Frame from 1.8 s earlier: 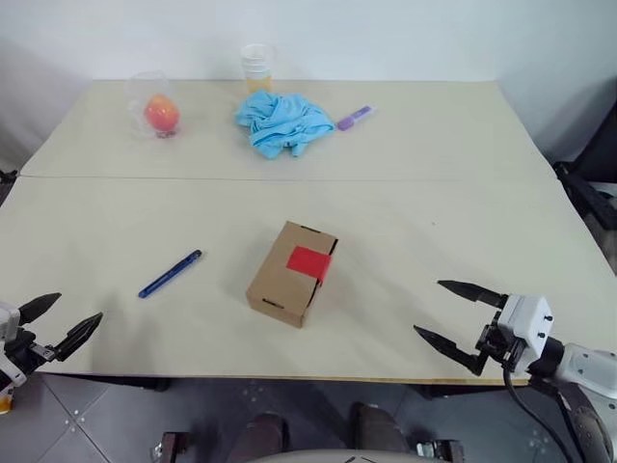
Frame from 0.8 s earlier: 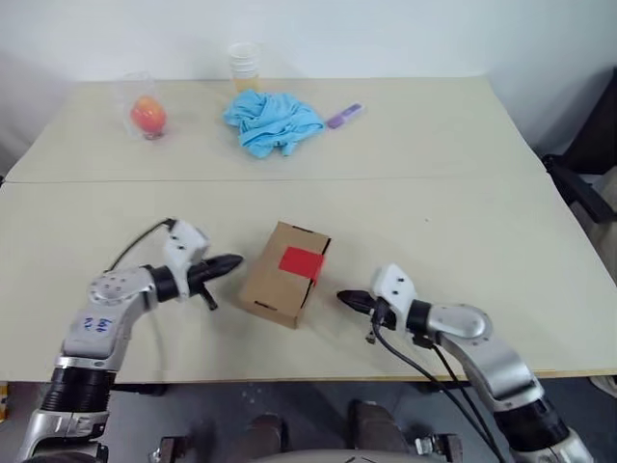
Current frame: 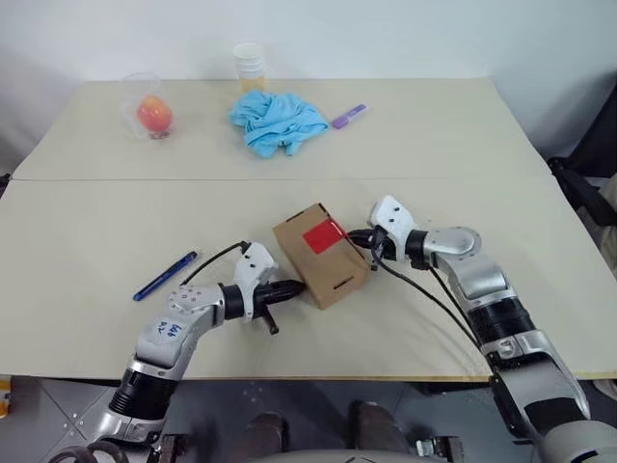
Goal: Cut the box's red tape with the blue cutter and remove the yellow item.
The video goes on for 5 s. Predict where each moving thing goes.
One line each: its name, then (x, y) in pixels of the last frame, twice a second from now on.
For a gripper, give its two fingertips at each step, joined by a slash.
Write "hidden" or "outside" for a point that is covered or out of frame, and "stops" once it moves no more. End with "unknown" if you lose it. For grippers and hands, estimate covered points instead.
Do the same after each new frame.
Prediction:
cardboard box with red tape: (321, 256) (329, 257) (335, 257) stops
blue cutter: (166, 276) (166, 276) (166, 276) (166, 276) (162, 279) (184, 288) (246, 310) (309, 332) (324, 340) stops
left gripper: (305, 284)/(306, 287) (246, 281)/(255, 290) (0, 313)/(11, 331) (98, 274)/(123, 297) (133, 276)/(150, 292) (172, 288)/(178, 297) (230, 307)/(234, 317) (288, 327)/(289, 337) (303, 334)/(303, 345) (306, 335)/(306, 347) (308, 338)/(308, 349)
right gripper: (347, 232)/(346, 236) (402, 233)/(397, 245) (388, 228)/(373, 280) (405, 265)/(396, 324) (411, 270)/(399, 328) (403, 281)/(391, 330) (377, 304)/(370, 334) (350, 328)/(349, 337) (337, 333)/(337, 340) (327, 336)/(328, 343) (342, 334)/(342, 347)

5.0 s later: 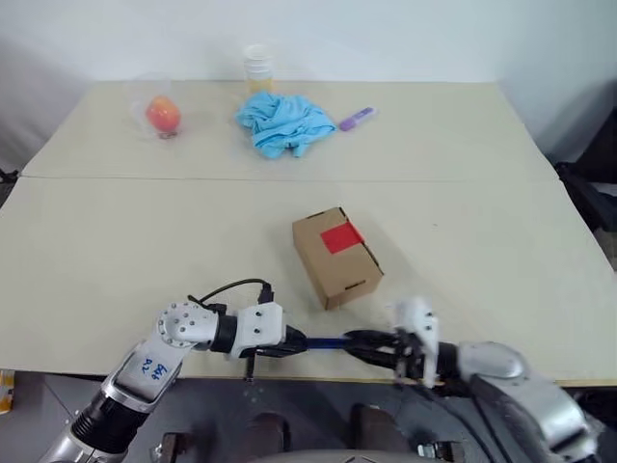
blue cutter: (326, 343) (328, 333) (331, 322) (332, 317) (332, 317) (333, 316) (334, 316) (367, 319) (397, 246) (393, 206) (383, 197)
left gripper: (308, 338)/(308, 349) (314, 326)/(314, 338) (320, 315)/(320, 327) (323, 310)/(323, 323) (326, 309)/(326, 322) (328, 308)/(328, 322) (323, 298)/(325, 321) (241, 276)/(246, 306) (300, 240)/(301, 251) (330, 230)/(330, 234) (337, 235)/(337, 239)
right gripper: (342, 334)/(342, 347) (350, 316)/(347, 329) (358, 298)/(351, 310) (366, 301)/(358, 308) (351, 311)/(348, 316) (341, 315)/(339, 319) (342, 315)/(341, 319) (388, 319)/(386, 323) (414, 244)/(412, 249) (403, 203)/(401, 207) (389, 194)/(388, 198)

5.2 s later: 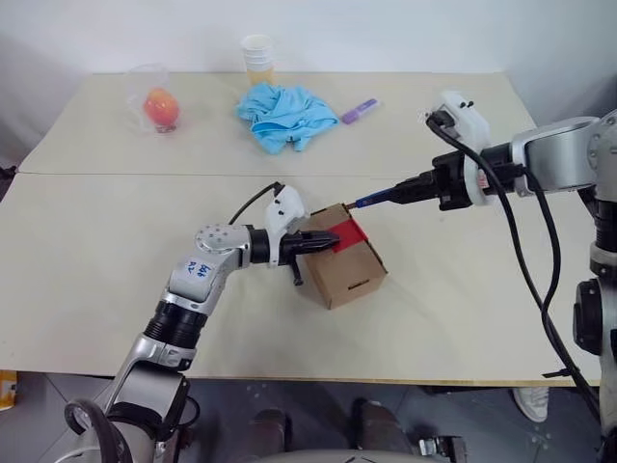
blue cutter: (384, 196) (383, 194) (381, 199) (379, 204) (377, 209) (378, 214) (379, 219) (376, 218) (375, 216) (387, 226) (404, 240)
right gripper: (389, 193)/(388, 197) (389, 190)/(388, 194) (383, 196)/(382, 200) (378, 203)/(377, 207) (377, 210)/(376, 214) (381, 221)/(380, 225) (385, 232)/(383, 237) (381, 231)/(380, 237) (381, 228)/(380, 234) (396, 240)/(395, 244) (417, 258)/(415, 262)

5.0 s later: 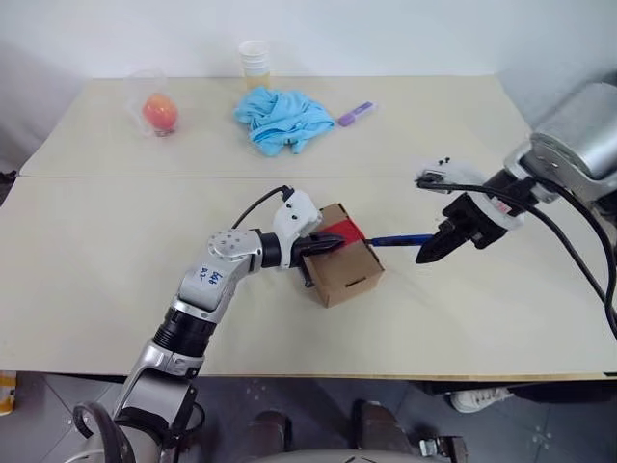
cardboard box with red tape: (335, 257) (335, 257) (335, 257) (335, 257) (331, 254) (312, 261) (305, 270) (302, 274) (300, 279) stops
blue cutter: (404, 240) (442, 235) (479, 230) (462, 254) (455, 251) stops
left gripper: (345, 238)/(345, 242) (295, 249)/(295, 253) (245, 259)/(246, 263) (247, 286)/(248, 289) (297, 275)/(297, 279) (286, 285)/(286, 288) (273, 287)/(273, 290) (264, 282)/(264, 285) (255, 278)/(255, 281) (283, 255)/(283, 258) (295, 262)/(295, 266)
right gripper: (417, 258)/(415, 262) (448, 253)/(445, 258) (479, 249)/(475, 253) (477, 234)/(466, 245) (373, 255)/(373, 258) (349, 271)/(349, 278) (352, 276)/(351, 284) (365, 278)/(361, 288) (378, 280)/(371, 291) (367, 260)/(350, 275) (360, 255)/(337, 270)

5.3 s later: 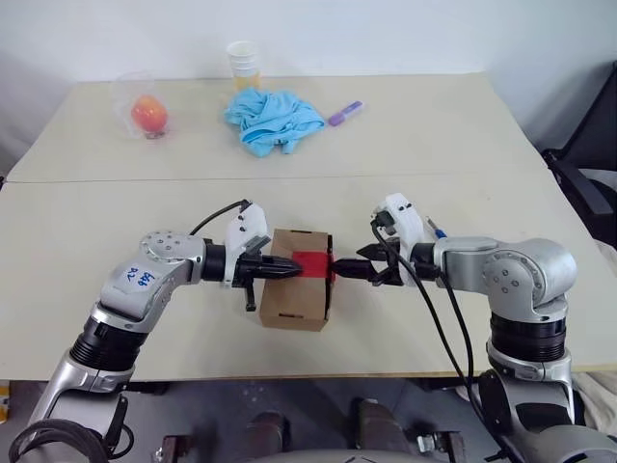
cardboard box with red tape: (300, 279) (306, 280) (310, 282) (310, 283) (310, 283) (310, 282) (310, 282) (352, 271) (370, 265) (379, 261) (388, 257)
blue cutter: (455, 251) (455, 251) (455, 251) (455, 251) (455, 251) (455, 251) (455, 251) (464, 256) (469, 259) (472, 261) (474, 262)
left gripper: (303, 266)/(303, 270) (304, 267)/(304, 271) (305, 269)/(305, 273) (304, 270)/(304, 274) (303, 271)/(303, 275) (301, 271)/(301, 275) (299, 271)/(299, 275) (323, 264)/(323, 268) (333, 264)/(334, 268) (339, 267)/(340, 271) (345, 269)/(346, 273)
right gripper: (356, 252)/(330, 266) (359, 255)/(333, 272) (360, 264)/(339, 281) (357, 271)/(343, 283) (355, 277)/(347, 281) (343, 282)/(336, 285) (335, 286)/(330, 288) (375, 274)/(371, 277) (391, 264)/(387, 267) (398, 255)/(394, 258) (406, 246)/(402, 249)

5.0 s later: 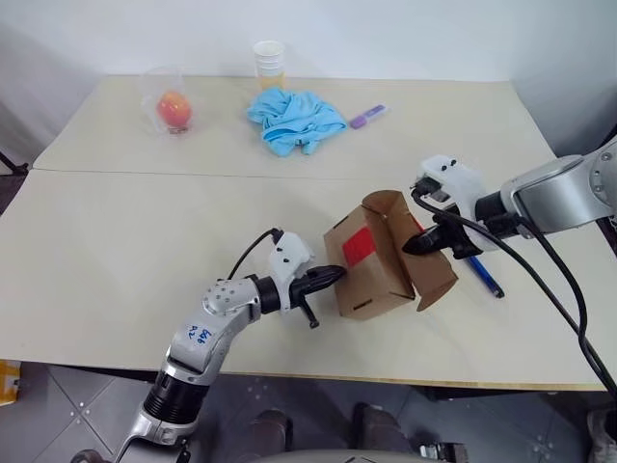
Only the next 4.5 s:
cardboard box with red tape: (388, 257) (397, 259) (405, 259) (406, 260) (407, 266) (399, 270) (395, 270) (394, 270) (405, 271) (404, 271)
left gripper: (345, 269)/(346, 273) (348, 280)/(348, 284) (346, 288)/(346, 292) (365, 285)/(365, 288) (374, 291)/(374, 295) (357, 302)/(357, 306) (374, 289)/(374, 293) (396, 276)/(396, 280) (378, 287)/(378, 291) (361, 288)/(361, 292)
right gripper: (406, 246)/(402, 249) (416, 245)/(412, 249) (425, 242)/(421, 245) (424, 240)/(420, 243) (418, 242)/(415, 246) (404, 247)/(400, 250) (398, 248)/(394, 251) (398, 247)/(395, 250) (429, 245)/(425, 248) (441, 248)/(437, 251)

